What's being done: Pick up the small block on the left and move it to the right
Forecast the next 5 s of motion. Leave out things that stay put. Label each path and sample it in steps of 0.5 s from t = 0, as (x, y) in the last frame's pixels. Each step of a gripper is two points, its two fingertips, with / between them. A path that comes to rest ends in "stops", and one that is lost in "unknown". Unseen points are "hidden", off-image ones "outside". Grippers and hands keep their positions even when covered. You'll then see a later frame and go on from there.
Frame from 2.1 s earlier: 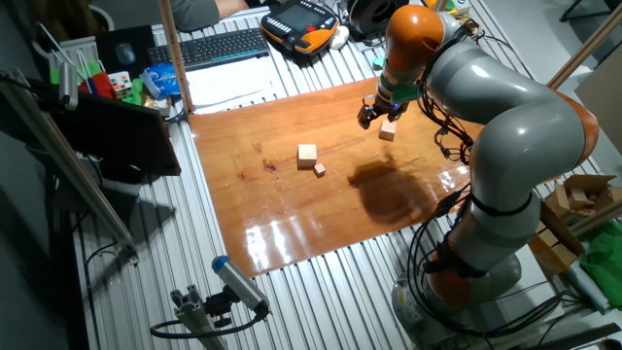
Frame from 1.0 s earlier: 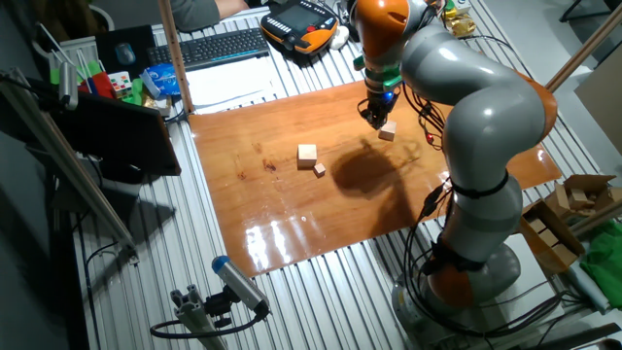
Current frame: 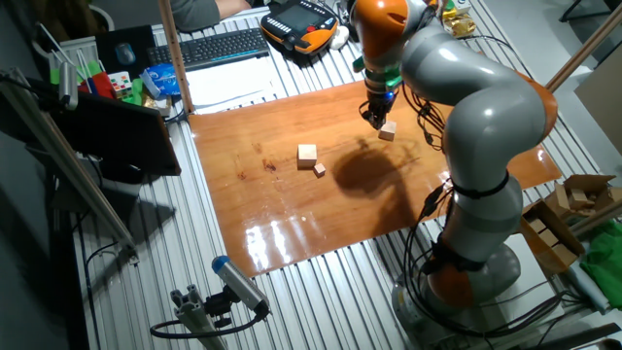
gripper: (376, 125)/(376, 125) (376, 125)/(376, 125) (378, 121)/(378, 120) (379, 107)/(387, 103) (374, 108)/(393, 100) (373, 112)/(394, 103) (376, 116)/(397, 108) (377, 121)/(398, 113) (377, 120)/(399, 114) (376, 120)/(399, 117) (376, 123)/(399, 121)

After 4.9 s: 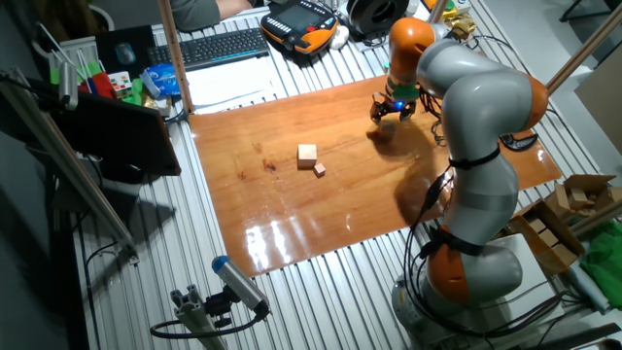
medium wooden block: (388, 130) (388, 130) (388, 130) (384, 130) (380, 129) (376, 132) (376, 134) (376, 134) (373, 134) (363, 130) (350, 133)
gripper: (376, 121)/(399, 119) (375, 125)/(398, 123) (375, 127)/(397, 125) (376, 128)/(391, 126) (369, 128)/(384, 127) (364, 131)/(380, 131) (365, 133)/(381, 132) (365, 134)/(380, 130) (366, 135)/(379, 130) (352, 131)/(366, 126) (340, 132)/(354, 128)

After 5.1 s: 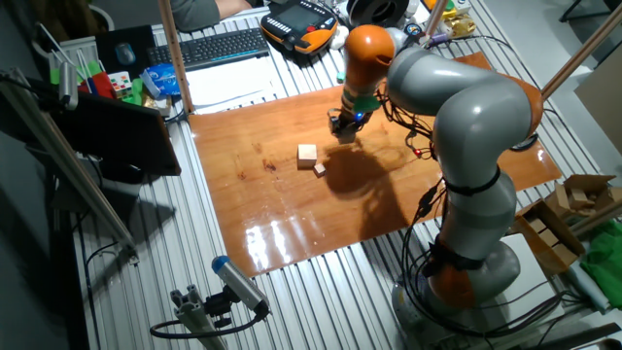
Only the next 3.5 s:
medium wooden block: (347, 134) (335, 142) (318, 149) (312, 148) stops
gripper: (337, 134)/(352, 130) (325, 142)/(341, 139) (311, 148)/(327, 146) (303, 142)/(319, 143) (301, 144)/(317, 145) (300, 144)/(317, 146) (300, 143)/(320, 144) (311, 138)/(328, 138)

